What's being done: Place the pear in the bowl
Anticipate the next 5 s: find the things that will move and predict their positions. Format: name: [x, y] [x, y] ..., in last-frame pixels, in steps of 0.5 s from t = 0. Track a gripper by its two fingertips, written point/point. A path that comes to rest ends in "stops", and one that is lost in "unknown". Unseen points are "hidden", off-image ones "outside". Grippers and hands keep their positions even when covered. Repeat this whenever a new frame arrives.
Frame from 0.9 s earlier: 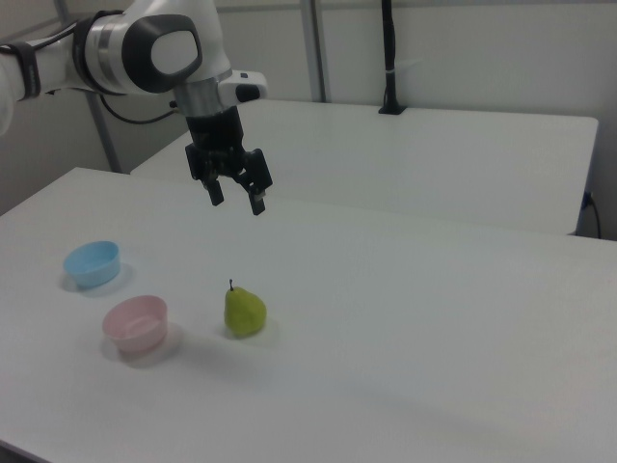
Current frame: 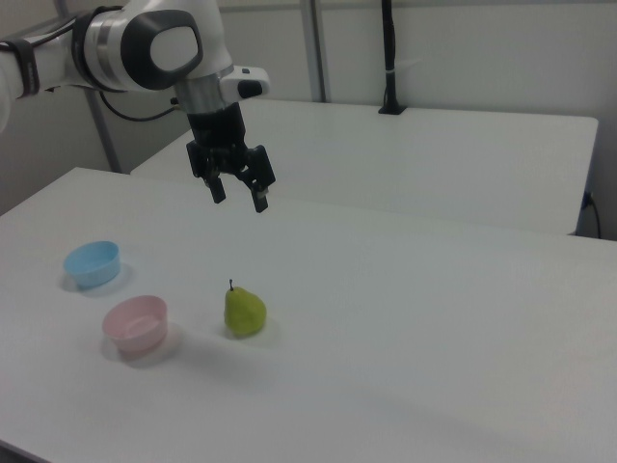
green pear: [245, 312] [245, 312] [245, 312] [245, 312] [236, 307] [196, 288] [157, 269] [136, 270] [135, 293] [135, 315] [135, 321]
gripper: [262, 210]/[223, 202] [262, 249]/[221, 243] [260, 289]/[220, 284] [260, 307]/[221, 305] [258, 312]/[229, 311] [256, 285]/[227, 285] [194, 252]/[162, 252] [137, 277]/[104, 281] [141, 303]/[109, 308] [148, 297]/[106, 303] [170, 250]/[130, 252]

